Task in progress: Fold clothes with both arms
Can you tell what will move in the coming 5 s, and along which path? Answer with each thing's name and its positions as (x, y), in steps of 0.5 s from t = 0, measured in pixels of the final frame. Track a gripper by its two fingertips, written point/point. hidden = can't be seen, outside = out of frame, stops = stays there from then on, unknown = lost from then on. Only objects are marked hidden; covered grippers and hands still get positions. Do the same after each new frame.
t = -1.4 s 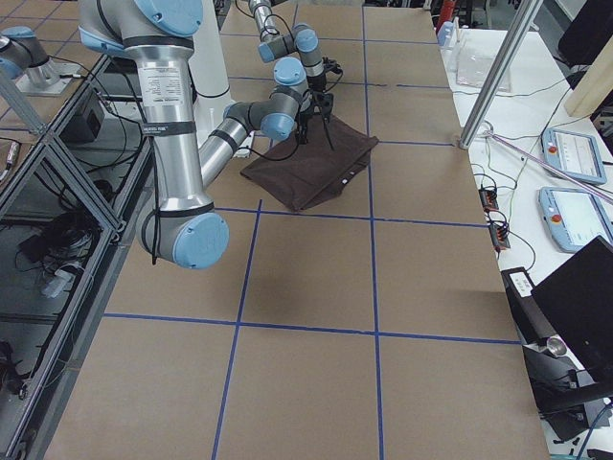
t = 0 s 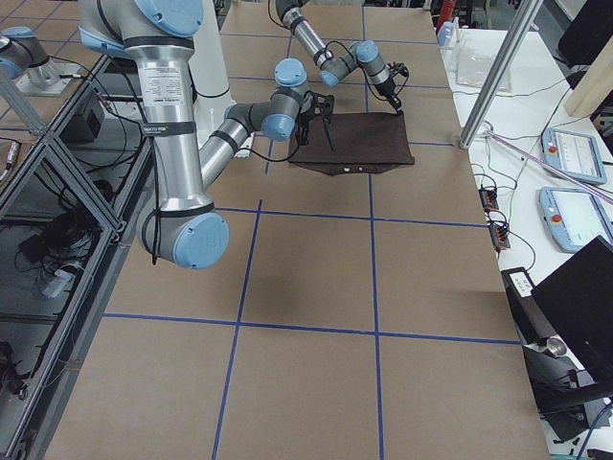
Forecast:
robot's left gripper: (401, 114)/(401, 114) (401, 109)/(406, 114) (395, 98)/(402, 106) (377, 75)/(380, 83) (368, 65)/(371, 73) (367, 65)/(371, 73) (367, 65)/(370, 73) (367, 65)/(370, 73) (366, 66)/(370, 74) (364, 69)/(368, 77) (356, 75)/(360, 82)
robot's right gripper: (311, 120)/(306, 143) (312, 125)/(308, 148) (314, 135)/(312, 156) (314, 138)/(313, 154) (306, 146)/(306, 159) (301, 152)/(302, 164) (300, 155)/(302, 166) (301, 157)/(303, 168) (306, 160)/(308, 171) (308, 169)/(311, 179) (317, 151)/(320, 164)

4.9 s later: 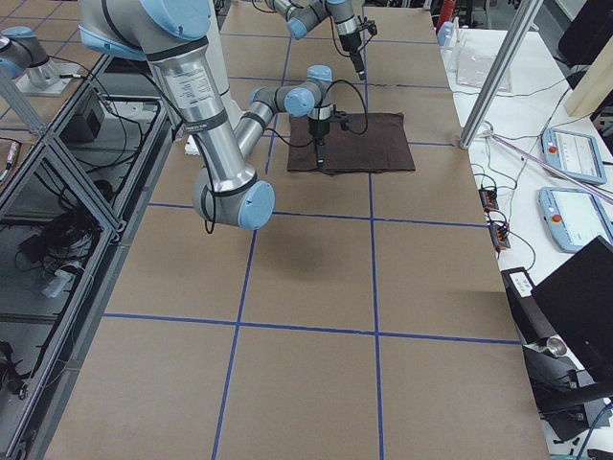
robot's left gripper: (360, 72)/(364, 79) (322, 92)/(329, 99) (294, 108)/(303, 116) (292, 111)/(301, 119) (293, 112)/(301, 119) (295, 116)/(299, 119) (296, 116)/(296, 116) stops
robot's right gripper: (316, 156)/(319, 168) (321, 130)/(324, 146) (323, 120)/(325, 138) (324, 119)/(326, 137) (325, 118)/(326, 136) (326, 117)/(327, 135) (327, 116)/(328, 135) (323, 118)/(317, 136) (307, 130)/(295, 146) (304, 144)/(289, 157) (303, 150)/(288, 162)

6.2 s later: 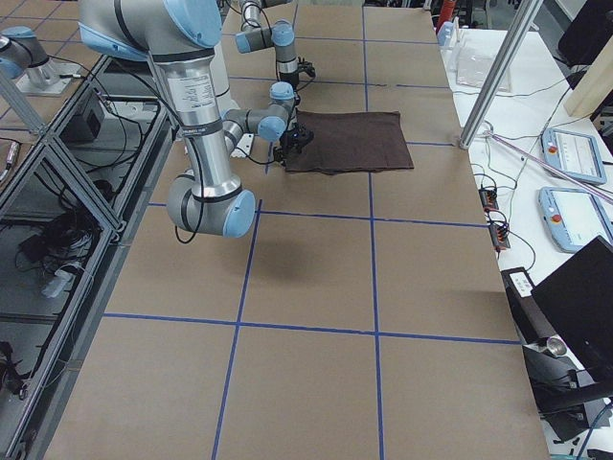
dark brown shirt: (349, 142) (349, 142) (349, 142) (349, 142) (349, 142) (350, 142) (343, 140) (338, 137) (336, 136) (335, 135) (344, 135)
robot's left gripper: (295, 112)/(296, 113) (296, 112)/(296, 113) (296, 112)/(296, 113) (296, 112)/(296, 112) (297, 112)/(297, 112) (297, 112)/(297, 112) (292, 110)/(292, 110) (276, 104)/(276, 104) (281, 99)/(281, 99) (314, 92)/(314, 92) (345, 94)/(346, 94)
robot's right gripper: (299, 153)/(284, 165) (298, 155)/(283, 167) (296, 157)/(286, 166) (296, 157)/(288, 164) (295, 159)/(294, 160) (297, 156)/(296, 156) (292, 147)/(292, 147) (279, 136)/(279, 137) (287, 135)/(287, 136) (319, 127)/(318, 128) (356, 126)/(355, 126)

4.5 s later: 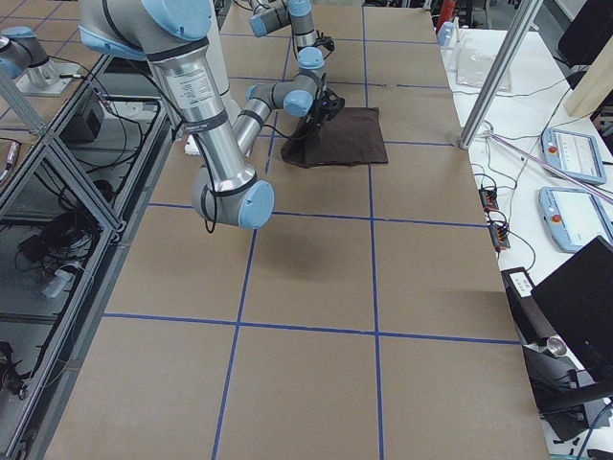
dark brown shirt: (335, 135) (344, 135) (352, 134) (354, 135) (357, 135) (359, 135) (359, 135) (361, 135) (365, 134) (369, 133) (371, 132)
robot's left gripper: (315, 92)/(315, 92) (346, 94)/(346, 94) (366, 100)/(366, 100) (402, 92)/(407, 96) (403, 87)/(411, 94) (390, 105)/(396, 111) (388, 112)/(391, 115) (385, 115)/(388, 118) (387, 116)/(387, 116) (401, 100)/(401, 100) (403, 95)/(404, 95)
robot's right gripper: (320, 127)/(319, 128) (357, 126)/(356, 126) (376, 134)/(376, 134) (399, 143)/(393, 151) (409, 136)/(399, 153) (417, 132)/(406, 150) (419, 133)/(407, 150) (419, 135)/(407, 153) stops

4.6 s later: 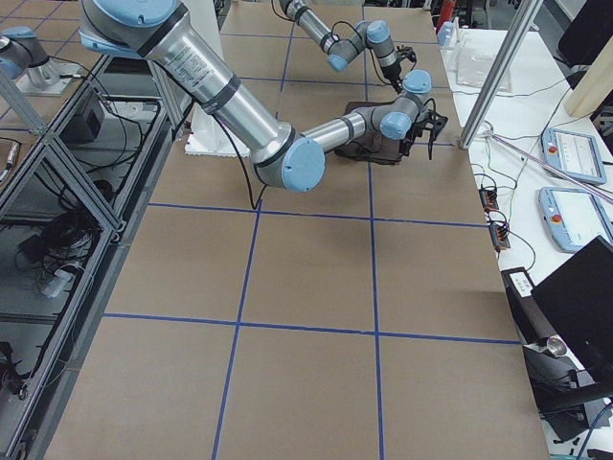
robot's left gripper: (403, 96)/(403, 96) (403, 93)/(406, 97) (400, 87)/(408, 96) stops
robot's right gripper: (418, 138)/(406, 155) (418, 137)/(406, 155) (397, 134)/(391, 153) (382, 129)/(383, 146) (377, 137)/(380, 150) (379, 142)/(381, 152) (379, 143)/(381, 151) (379, 146)/(380, 149) (383, 147)/(383, 147) (398, 148)/(398, 148) (401, 147)/(404, 156)

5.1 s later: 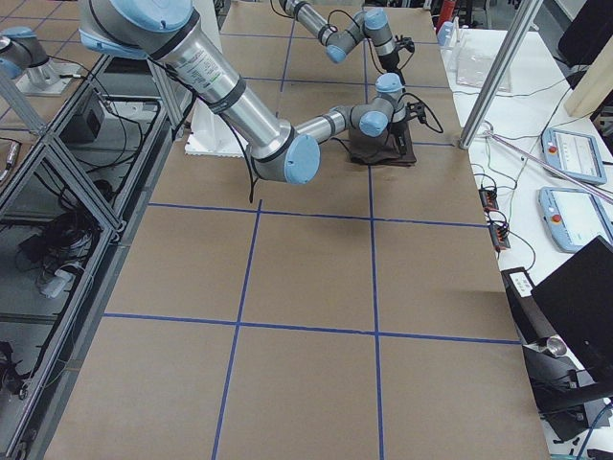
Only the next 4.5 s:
robot's left gripper: (397, 83)/(404, 91) (388, 55)/(390, 62) (379, 5)/(376, 15) outside outside outside stops
robot's right gripper: (402, 147)/(405, 157) (411, 167)/(418, 186) (407, 206)/(421, 230) (371, 261)/(386, 293) (348, 283)/(361, 318) (333, 301)/(340, 337) (330, 309)/(333, 347) (335, 321)/(334, 358) (342, 297)/(340, 332) (340, 288)/(337, 322)

